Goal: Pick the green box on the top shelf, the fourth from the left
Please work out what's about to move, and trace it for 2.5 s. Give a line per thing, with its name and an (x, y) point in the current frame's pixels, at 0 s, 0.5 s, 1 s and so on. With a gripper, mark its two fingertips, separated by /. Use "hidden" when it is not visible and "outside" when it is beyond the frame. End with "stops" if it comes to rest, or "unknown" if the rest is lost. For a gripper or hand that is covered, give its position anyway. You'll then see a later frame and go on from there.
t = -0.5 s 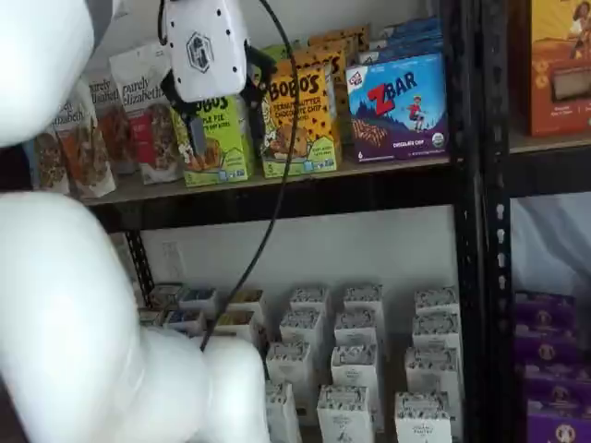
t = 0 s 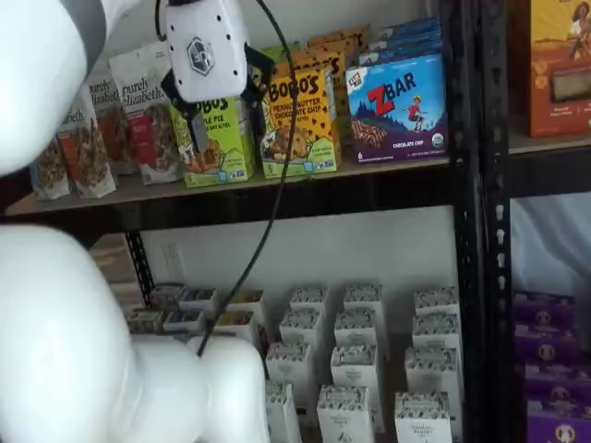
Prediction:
white gripper with black fingers: (200, 152)/(258, 145) (193, 150)/(250, 146) (185, 135)/(239, 130) (176, 121)/(226, 114) (176, 112)/(223, 106) (175, 107)/(221, 101)

